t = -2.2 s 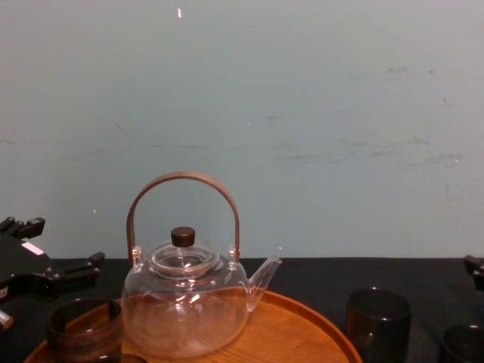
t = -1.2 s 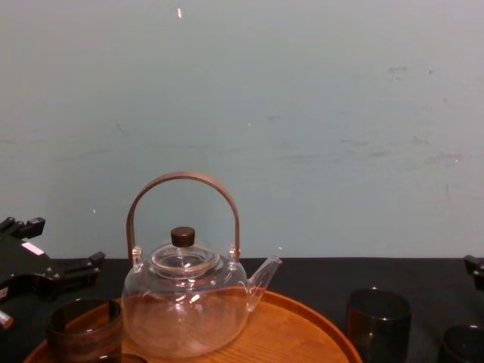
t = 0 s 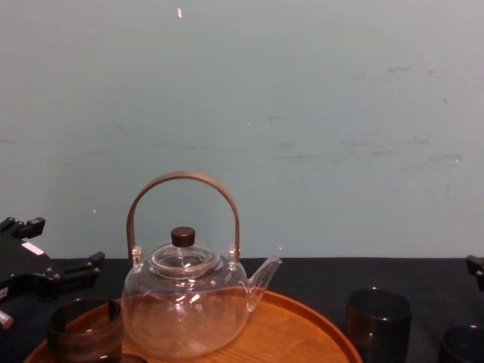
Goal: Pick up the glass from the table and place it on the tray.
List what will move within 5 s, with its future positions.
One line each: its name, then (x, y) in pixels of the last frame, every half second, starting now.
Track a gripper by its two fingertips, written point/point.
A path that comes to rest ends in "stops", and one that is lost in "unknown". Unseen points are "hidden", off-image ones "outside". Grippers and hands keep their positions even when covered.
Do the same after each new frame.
right gripper: (469, 262)/(482, 232) (469, 286)/(482, 255) (466, 326)/(482, 292) outside outside outside (445, 361)/(482, 330) (442, 361)/(482, 329) (438, 361)/(482, 329) (437, 361)/(482, 330) (438, 358)/(482, 328)

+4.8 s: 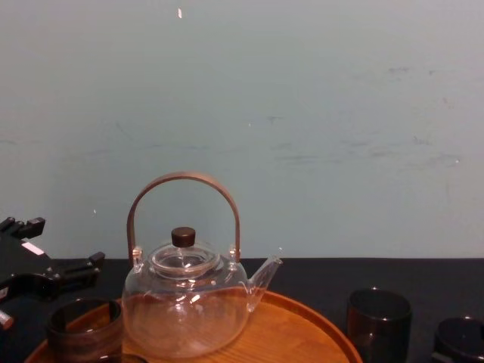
dark tinted glass: (464, 352) (458, 344) (432, 337) (375, 336) (319, 344) (280, 351) (253, 358) (247, 361) (235, 361) (233, 361) hidden
right gripper: (436, 361)/(482, 331) (427, 354)/(473, 321) (396, 350)/(446, 309) (338, 355)/(390, 306) (288, 361)/(335, 315) (253, 361)/(295, 326) (228, 361)/(269, 336) (222, 361)/(261, 346) (209, 361)/(247, 352) (203, 361)/(239, 358) (197, 361)/(240, 357)

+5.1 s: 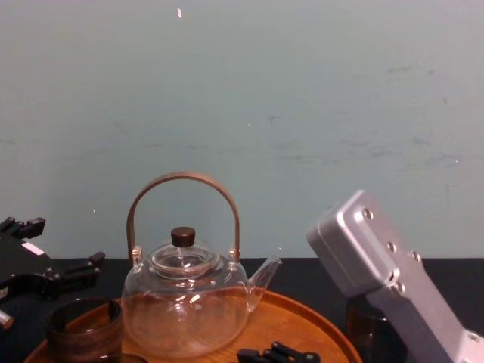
right gripper: (195, 361)/(240, 357) (194, 361)/(248, 346) (240, 345)/(297, 301) (318, 318)/(376, 280) (426, 303)/(482, 279) (431, 303)/(478, 279) (395, 315)/(450, 291) (380, 318)/(435, 293) (372, 316)/(425, 292) (355, 315)/(407, 290) (355, 318)/(405, 294)

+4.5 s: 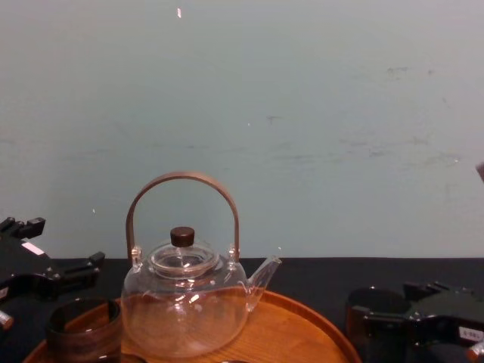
dark tinted glass: (378, 327) (378, 326) (377, 326) (377, 326) (377, 326) (377, 325) (378, 325) (379, 323) (372, 316) (354, 301) (311, 303)
right gripper: (355, 315)/(407, 290) (355, 318)/(405, 294) (354, 322)/(403, 297) (353, 323)/(401, 298) (353, 323)/(400, 299) (353, 325)/(399, 301) (354, 325)/(398, 301) (356, 323)/(400, 300) (349, 316)/(394, 291) (330, 302)/(377, 273) (289, 305)/(334, 273)

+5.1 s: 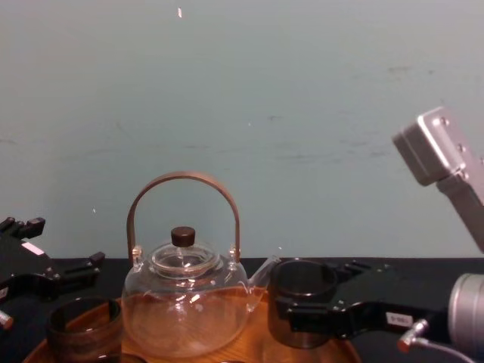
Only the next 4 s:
dark tinted glass: (302, 304) (297, 317) (292, 329) (290, 337) stops
right gripper: (279, 307)/(324, 274) (274, 323)/(320, 289) (270, 339)/(316, 303) (270, 341)/(317, 304) (277, 322)/(325, 284) (284, 303)/(334, 263) (358, 277)/(411, 243) (440, 269)/(470, 239) (472, 273)/(482, 243)

